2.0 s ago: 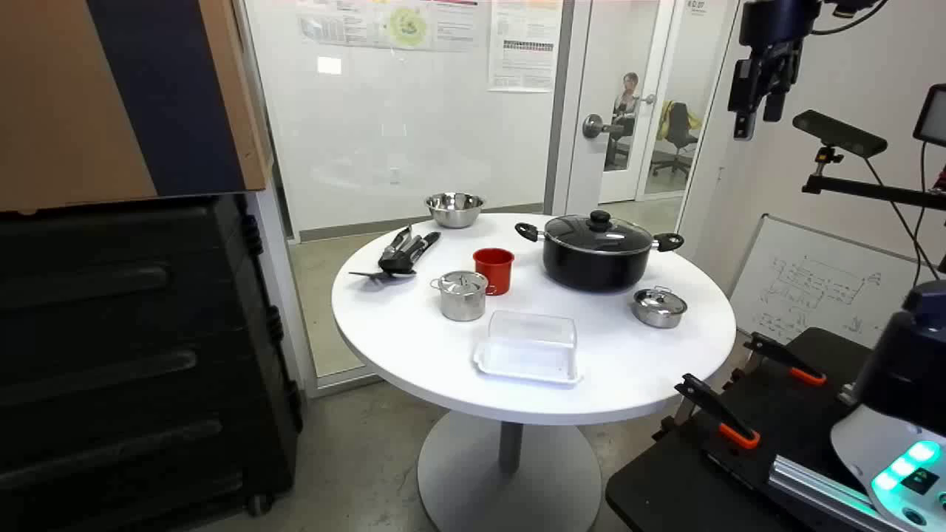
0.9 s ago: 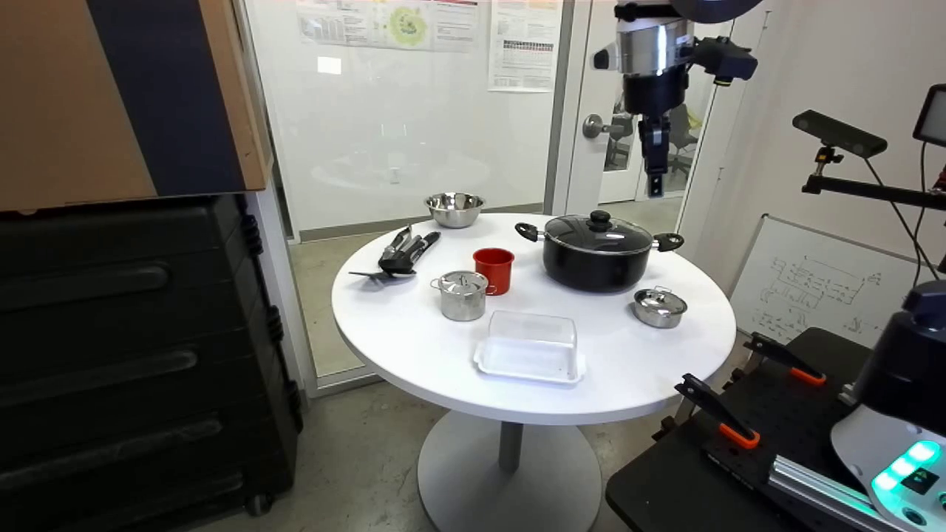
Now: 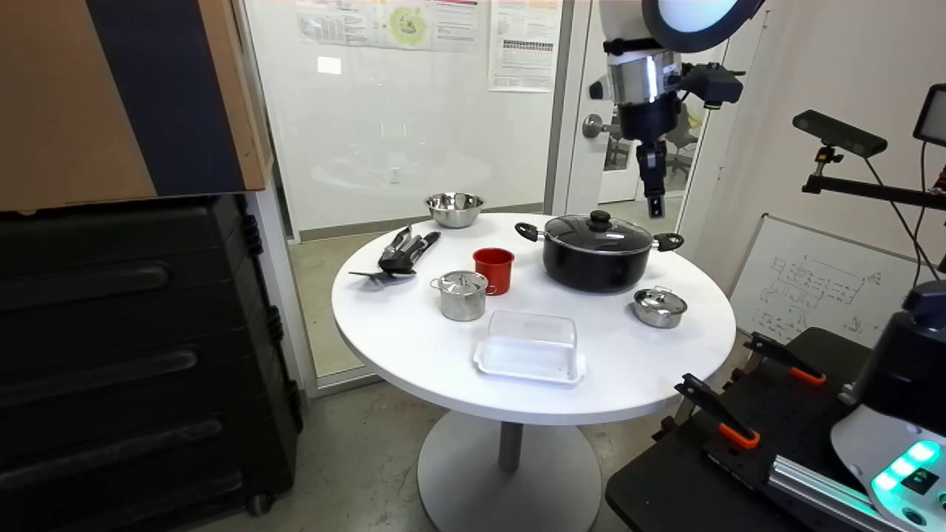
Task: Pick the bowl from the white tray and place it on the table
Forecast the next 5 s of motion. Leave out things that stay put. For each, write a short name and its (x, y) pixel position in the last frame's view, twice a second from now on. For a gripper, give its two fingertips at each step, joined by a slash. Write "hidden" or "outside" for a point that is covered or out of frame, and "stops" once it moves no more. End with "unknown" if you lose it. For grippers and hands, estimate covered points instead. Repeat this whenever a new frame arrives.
gripper: (656, 195)/(657, 218) (626, 237)/(627, 261) (573, 269)/(577, 298) (543, 288)/(548, 318) (521, 296)/(526, 326) (517, 295)/(522, 325) (521, 296)/(524, 326) (529, 301)/(529, 331) (531, 302)/(530, 333) (536, 307)/(533, 338) (537, 310)/(534, 341)

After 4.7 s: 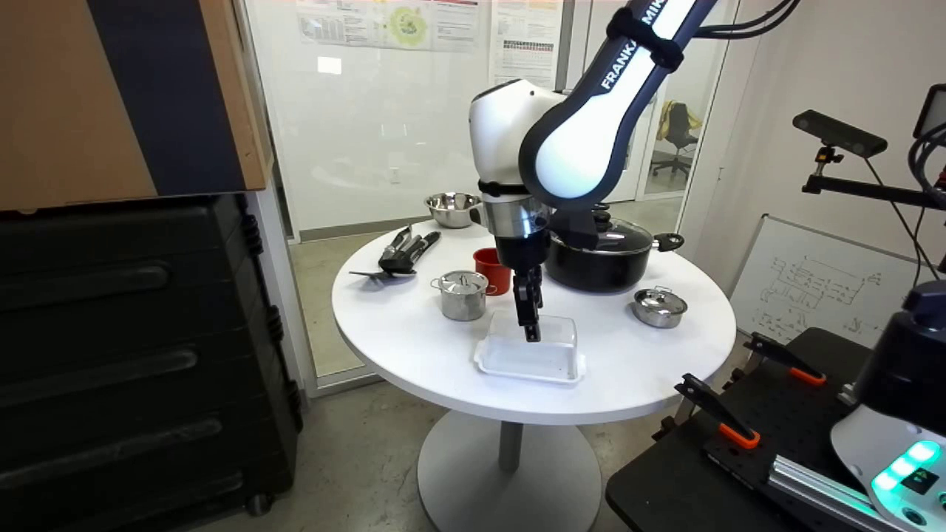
clear plastic bowl: (529, 344) (529, 344) (529, 344) (529, 344) (523, 333) (531, 303) (567, 284) (585, 293) (580, 305) (571, 314) (566, 318)
gripper: (536, 308)/(534, 340) (538, 312)/(535, 344) (539, 315)/(537, 347) (540, 320)/(538, 350) (536, 313)/(533, 342) (537, 278)/(532, 306) (587, 263)/(576, 284) (603, 275)/(590, 295) (595, 291)/(580, 311) (583, 294)/(566, 317) (576, 274)/(559, 296)

